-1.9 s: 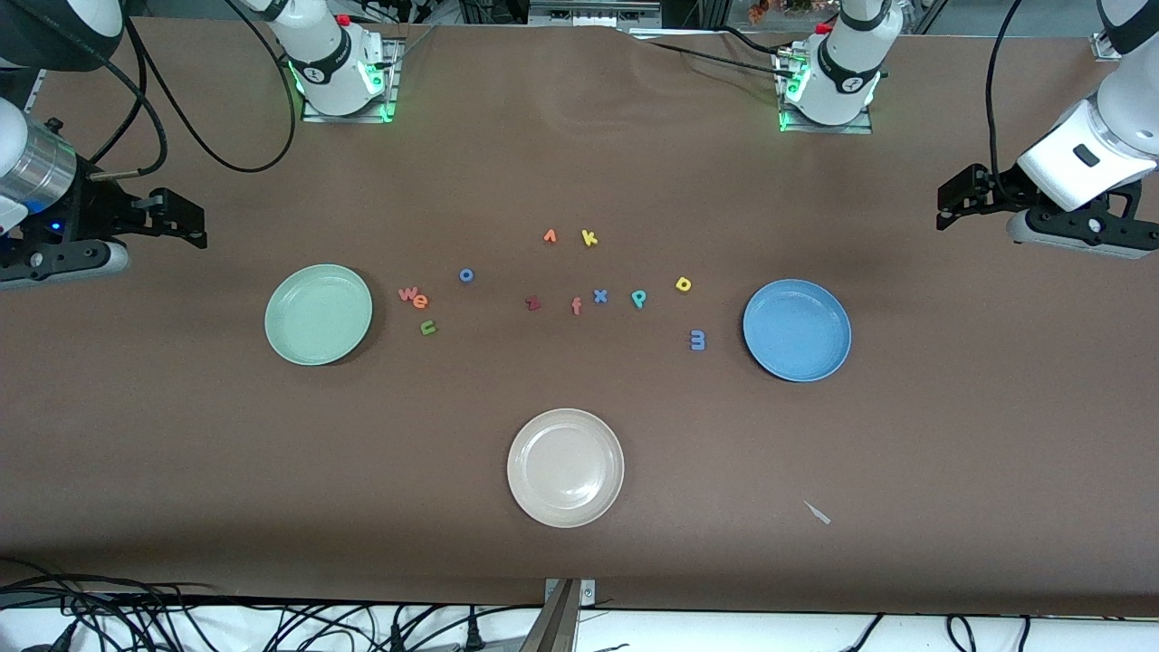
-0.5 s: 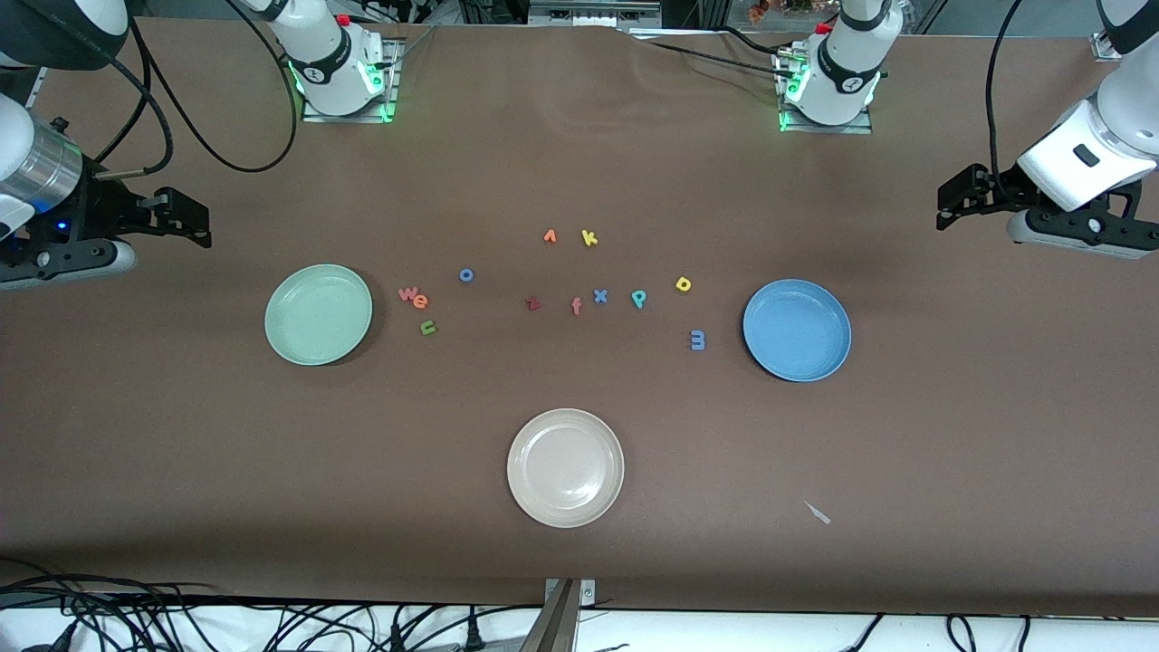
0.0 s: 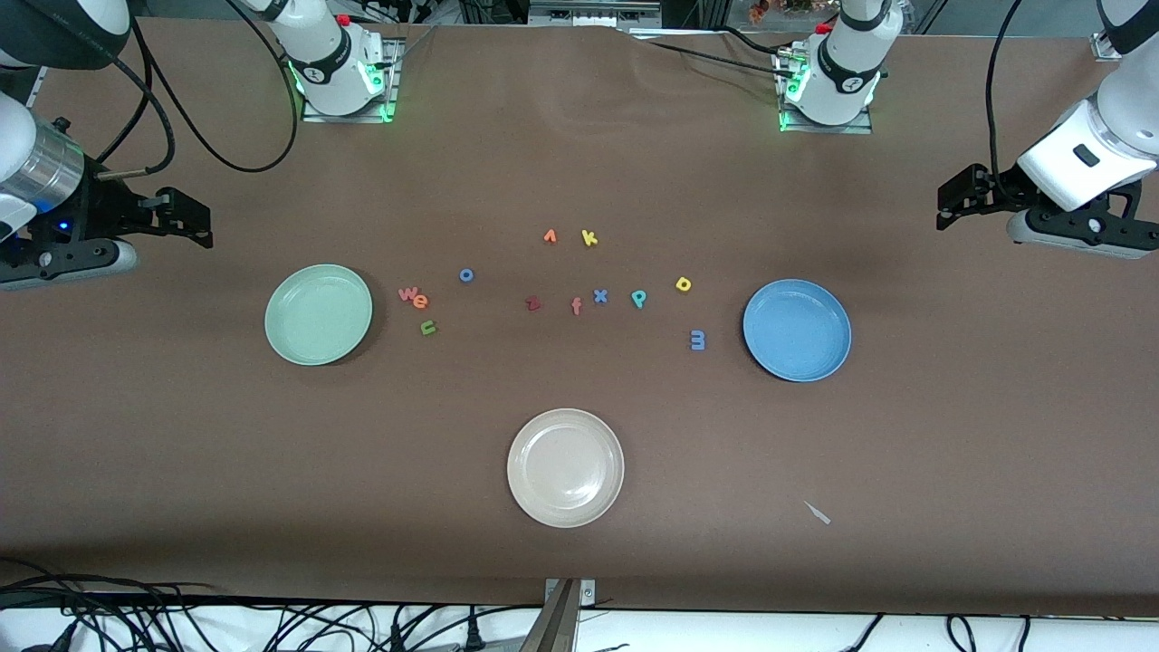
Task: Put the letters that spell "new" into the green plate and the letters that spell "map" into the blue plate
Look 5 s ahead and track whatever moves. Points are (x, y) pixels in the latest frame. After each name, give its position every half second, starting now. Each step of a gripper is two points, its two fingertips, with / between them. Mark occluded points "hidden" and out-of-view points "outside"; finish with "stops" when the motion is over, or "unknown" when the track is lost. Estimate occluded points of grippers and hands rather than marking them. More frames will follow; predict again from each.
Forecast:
robot's left gripper: (941, 223)/(1011, 236) (941, 223)/(1011, 236) (910, 214)/(978, 230) (806, 252)/(867, 269) (710, 332)/(760, 344) (681, 350)/(729, 361) (676, 340)/(722, 348) (681, 333)/(720, 341) (690, 339)/(710, 343) (696, 340)/(710, 343) (764, 350)/(777, 355)
robot's right gripper: (134, 253)/(207, 242) (138, 257)/(211, 245) (139, 259)/(212, 247) (139, 260)/(212, 248) (142, 261)/(214, 248) (144, 265)/(216, 252) (146, 265)/(217, 252) (136, 257)/(207, 246) (157, 271)/(224, 259) (208, 302)/(267, 287) (298, 311)/(352, 300)

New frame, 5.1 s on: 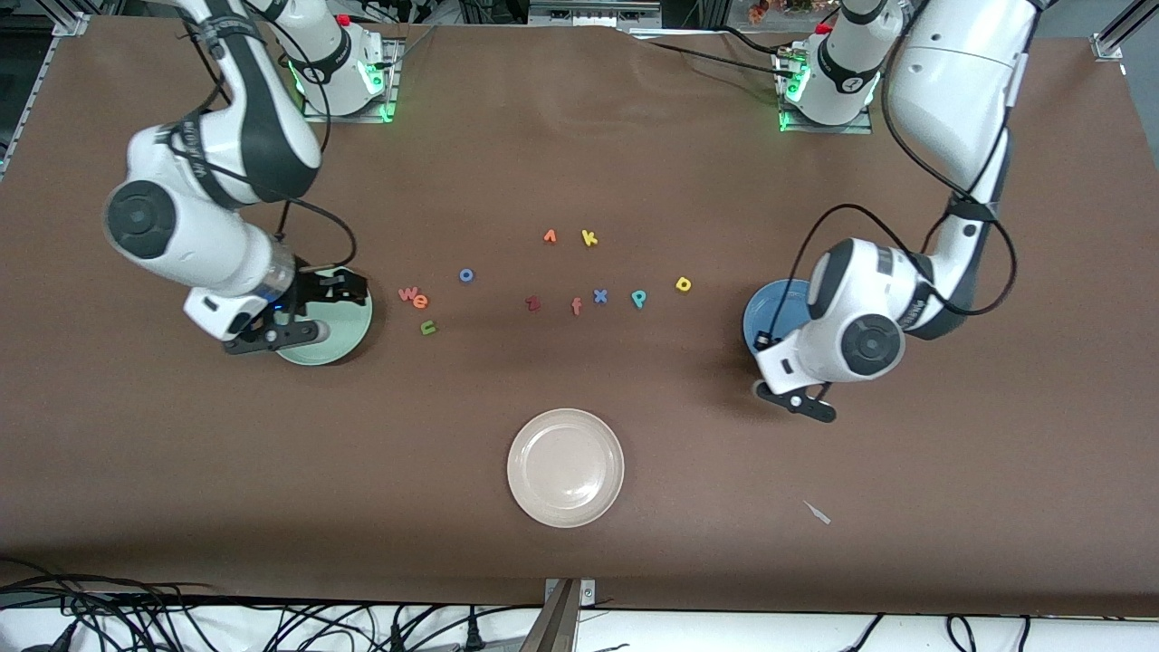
green letter n: (427, 328) (427, 328) (427, 328) (427, 328) hidden hidden hidden hidden hidden (322, 335) (322, 335)
robot's left gripper: (771, 352)/(785, 357) (761, 342)/(795, 360) (665, 315)/(712, 326) (614, 308)/(660, 303) (612, 301)/(656, 294) (621, 301)/(647, 296) (628, 300)/(642, 298) (639, 305)/(653, 302) (712, 315)/(727, 316) (772, 317)/(787, 320) (742, 300)/(785, 312)
robot's right gripper: (307, 309)/(361, 300) (334, 311)/(386, 303) (380, 334)/(427, 325) (398, 329)/(441, 317) (408, 335)/(447, 321) (415, 335)/(446, 324) (422, 334)/(441, 327) (425, 333)/(439, 328) (352, 336)/(366, 330) (300, 324)/(323, 316) (354, 320)/(389, 310)

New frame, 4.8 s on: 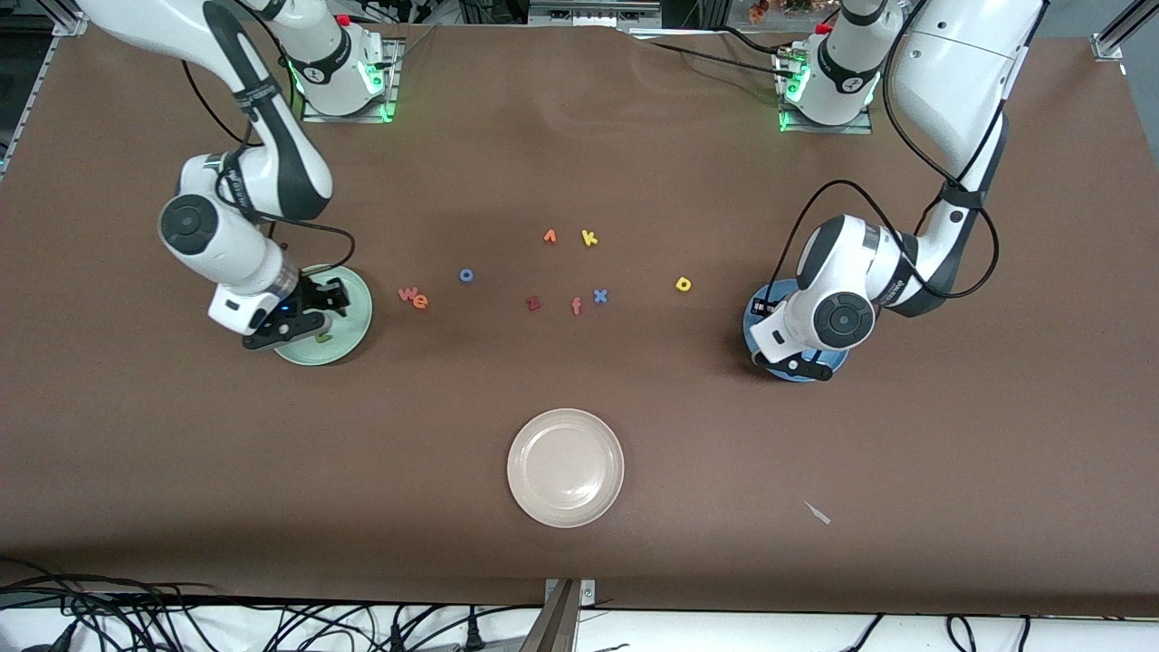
orange letter e: (420, 301) (420, 301) hidden hidden hidden hidden hidden hidden (341, 321) stops
yellow letter a: (683, 284) (683, 284) hidden hidden hidden hidden hidden hidden hidden hidden (824, 342)
robot's left gripper: (765, 309)/(795, 316) (710, 287)/(756, 301) (673, 281)/(717, 298) (663, 275)/(704, 293) (670, 273)/(699, 285) (677, 281)/(690, 286) (703, 289)/(716, 295) (788, 312)/(800, 320) (803, 317)/(828, 336) (796, 302)/(841, 337) (836, 263)/(898, 299)
robot's right gripper: (310, 323)/(343, 312) (390, 316)/(425, 306) (402, 312)/(435, 302) (404, 307)/(437, 297) (409, 306)/(437, 298) (412, 305)/(432, 299) (417, 302)/(431, 298) (392, 305)/(407, 300) (325, 313)/(343, 306) (346, 307)/(372, 299) (389, 298)/(419, 291)

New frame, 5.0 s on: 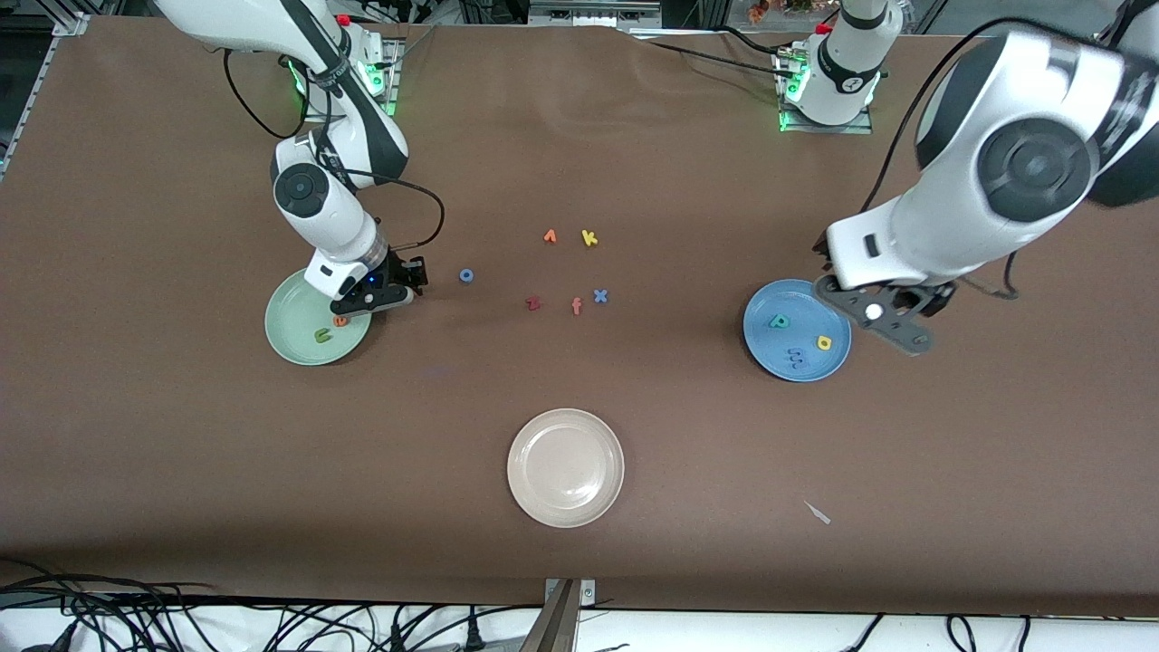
salmon-red letter w: (408, 290) (408, 290) (408, 290) (408, 290) (408, 292) (406, 293) (381, 287) (332, 302) (342, 293) stops
robot's left gripper: (833, 265)/(894, 300) (925, 262)/(1000, 281) (926, 243)/(997, 245) (932, 232)/(1002, 236) (928, 225)/(999, 230) (928, 223)/(999, 229) (930, 222)/(1001, 228) (928, 220)/(999, 226) (920, 210)/(993, 218) stops
robot's right gripper: (389, 298)/(418, 291) (392, 295)/(428, 285) (395, 292)/(430, 282) (395, 291)/(429, 281) (397, 292)/(416, 287) (395, 292)/(413, 286) (372, 286)/(391, 280) (313, 298)/(339, 291) (272, 296)/(326, 288) (215, 277)/(279, 268) (158, 277)/(224, 265)

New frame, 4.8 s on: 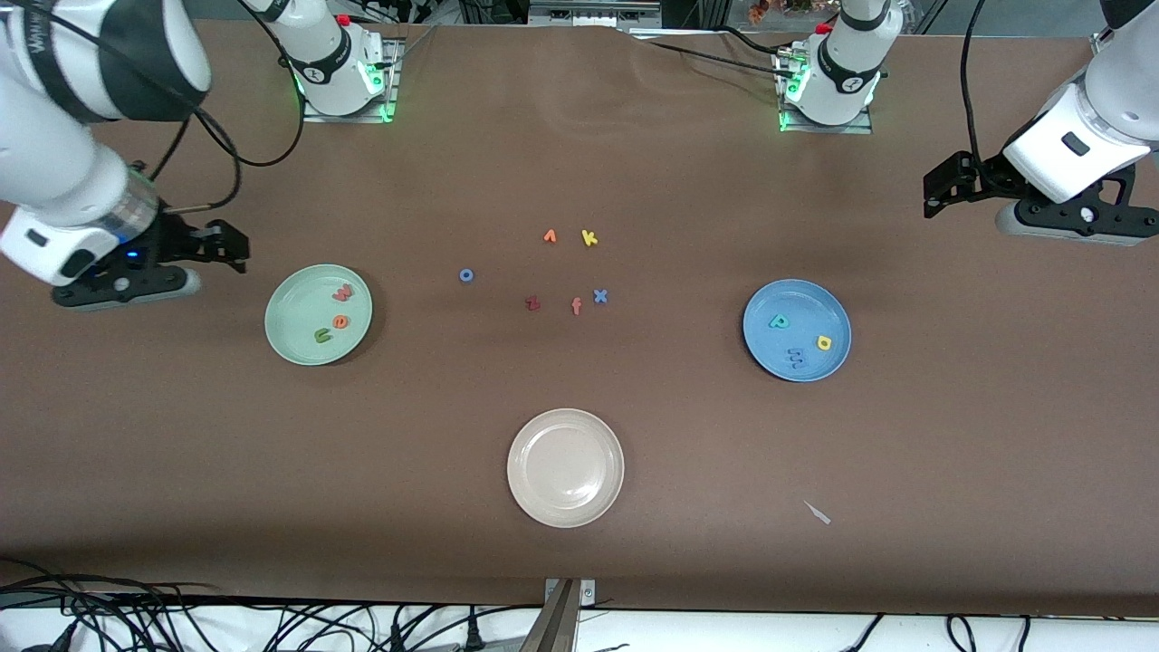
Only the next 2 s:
robot's left gripper: (928, 210)/(1002, 219) (928, 210)/(1002, 218) (928, 210)/(1002, 218) (906, 204)/(980, 216) (908, 205)/(982, 216)

